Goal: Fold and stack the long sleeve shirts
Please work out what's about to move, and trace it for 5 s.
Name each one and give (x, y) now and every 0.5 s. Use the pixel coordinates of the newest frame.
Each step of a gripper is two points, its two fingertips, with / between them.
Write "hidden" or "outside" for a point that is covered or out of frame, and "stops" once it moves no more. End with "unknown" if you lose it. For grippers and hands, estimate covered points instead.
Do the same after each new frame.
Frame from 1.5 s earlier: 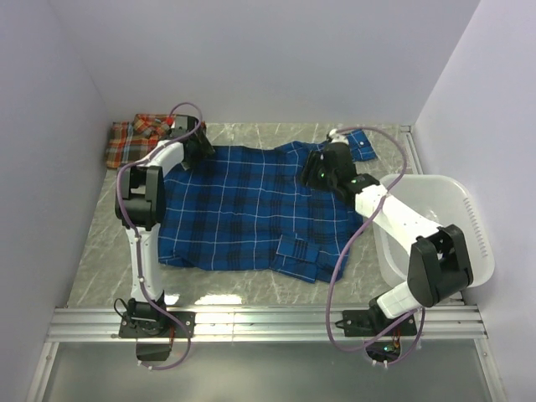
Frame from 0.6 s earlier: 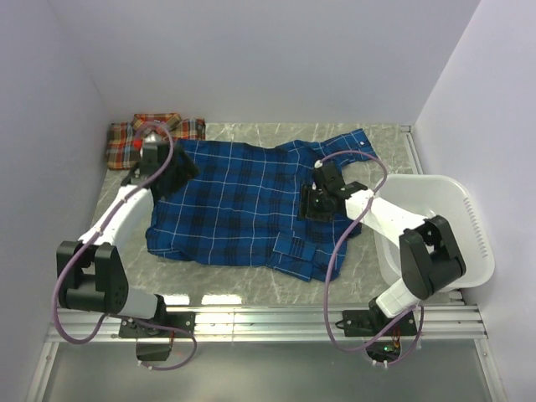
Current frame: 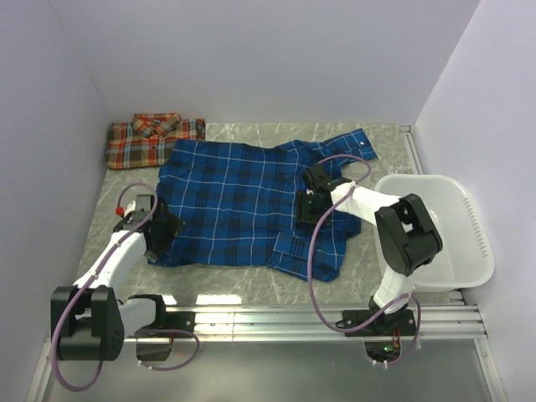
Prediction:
blue plaid long sleeve shirt: (257, 203) (255, 201) (253, 199) (251, 199) (251, 199) (250, 197) (248, 190) (248, 191) (249, 192) (251, 186) (249, 190)
robot's left gripper: (163, 253)/(181, 231) (159, 252)/(175, 229) (144, 220)/(165, 199) (139, 223)/(162, 204) stops
robot's right gripper: (297, 226)/(312, 227) (293, 216)/(308, 217) (288, 230)/(302, 227) (284, 244)/(290, 242) (283, 257)/(290, 254) (285, 267)/(285, 267) (277, 224)/(277, 224) (283, 224)/(283, 224) (292, 158)/(292, 158) (342, 108)/(342, 108) (332, 116)/(350, 117)

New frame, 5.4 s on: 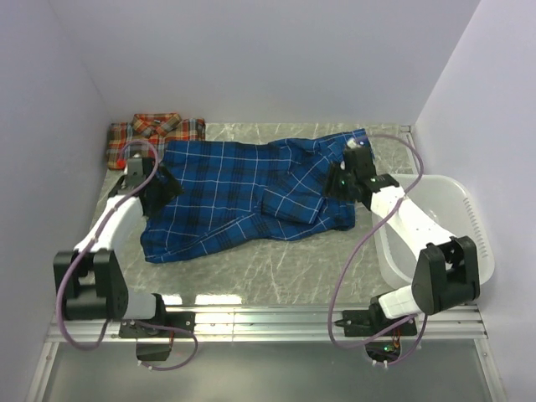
robot's left gripper: (160, 209)/(182, 192) (176, 196)/(197, 180) (178, 197)/(199, 182) (178, 200)/(199, 186) (175, 200)/(194, 183) (173, 199)/(192, 182) (142, 184)/(162, 162) (144, 242)/(162, 219) (151, 238)/(160, 226) (154, 230)/(154, 230) (148, 207)/(148, 207)
robot's right gripper: (322, 192)/(336, 196) (322, 202)/(333, 206) (309, 204)/(322, 206) (308, 206)/(309, 206) (324, 211)/(324, 211) (337, 223)/(337, 223) (335, 221)/(336, 221) (333, 224)/(333, 224) (331, 223)/(332, 223) (332, 223)/(332, 223) (339, 223)/(339, 223)

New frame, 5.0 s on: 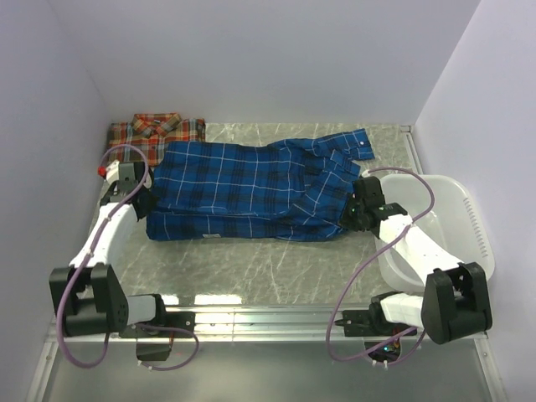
robot's left gripper: (148, 207)/(148, 207) (155, 194)/(155, 194) (138, 186)/(156, 173) (139, 208)/(156, 192) (147, 231)/(162, 215) (140, 247)/(153, 230) (148, 210)/(163, 195) (179, 214)/(188, 207) (174, 210)/(183, 204) (156, 209)/(175, 195) (188, 212)/(212, 200)
robot's right gripper: (339, 223)/(339, 223) (335, 222)/(342, 225) (329, 200)/(340, 202) (282, 195)/(292, 191) (256, 215)/(263, 209) (269, 209)/(277, 205) (264, 194)/(271, 191) (247, 223)/(251, 222) (256, 239)/(259, 238) (270, 226)/(275, 225) (308, 189)/(318, 191)

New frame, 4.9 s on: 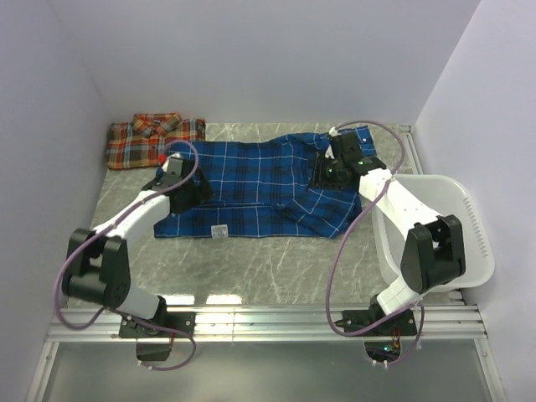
blue plaid long sleeve shirt: (260, 186) (259, 188) (250, 195) (248, 197) (248, 197) (248, 197) (248, 197) (248, 197) (248, 196) (251, 192) (252, 190)
robot's left gripper: (185, 208)/(209, 196) (174, 232)/(195, 217) (149, 238)/(169, 218) (157, 217)/(182, 202) stops
robot's right gripper: (309, 186)/(319, 188) (303, 225)/(313, 226) (289, 216)/(303, 215) (334, 157)/(351, 162) (339, 163)/(351, 170) (344, 169)/(354, 177) (345, 170)/(350, 174) (346, 172)/(349, 174) (350, 171)/(350, 171) (362, 108)/(362, 108) (328, 72)/(328, 72)

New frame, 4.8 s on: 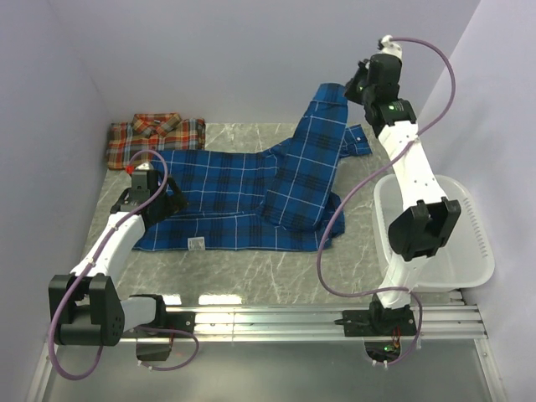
blue plaid long sleeve shirt: (253, 189) (251, 191) (249, 192) (247, 194) (245, 197) stops
robot's left gripper: (160, 217)/(185, 204) (162, 216)/(186, 203) (162, 217)/(186, 203) (156, 217)/(179, 201) (157, 217)/(178, 199) (157, 225)/(176, 204) (180, 232)/(198, 215) (196, 235)/(212, 223) (199, 233)/(211, 224) (204, 233)/(211, 228) (208, 230)/(208, 230)
robot's right gripper: (346, 85)/(346, 85) (309, 75)/(309, 75) (288, 75)/(288, 75) (262, 120)/(262, 120) (234, 180)/(234, 180) (193, 208)/(206, 204) (240, 197)/(262, 192) (287, 211)/(310, 212) (300, 218)/(319, 225) (310, 222)/(326, 232) (314, 231)/(328, 240)

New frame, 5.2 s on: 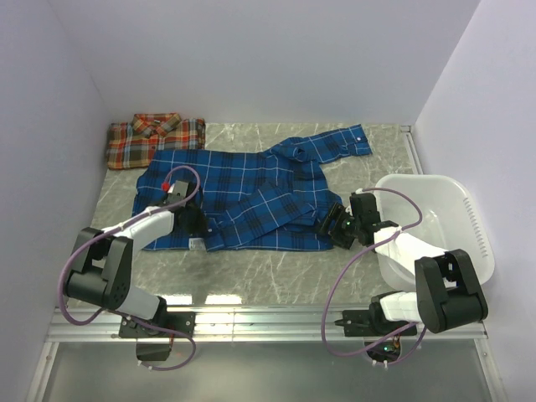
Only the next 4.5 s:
robot's left gripper: (206, 227)/(206, 227) (189, 214)/(189, 214) (168, 212)/(168, 212) (159, 214)/(159, 214) (155, 224)/(155, 224) (157, 220)/(157, 220) (158, 219)/(158, 219) (159, 219)/(159, 219) (156, 221)/(156, 221) (160, 227)/(160, 227)
robot's right gripper: (314, 231)/(328, 240) (314, 232)/(328, 241) (314, 232)/(329, 241) (314, 232)/(329, 241) (316, 234)/(331, 243) (308, 204)/(322, 208) (295, 216)/(308, 216) (301, 219)/(307, 218) (311, 217)/(311, 217) (311, 214)/(315, 215)

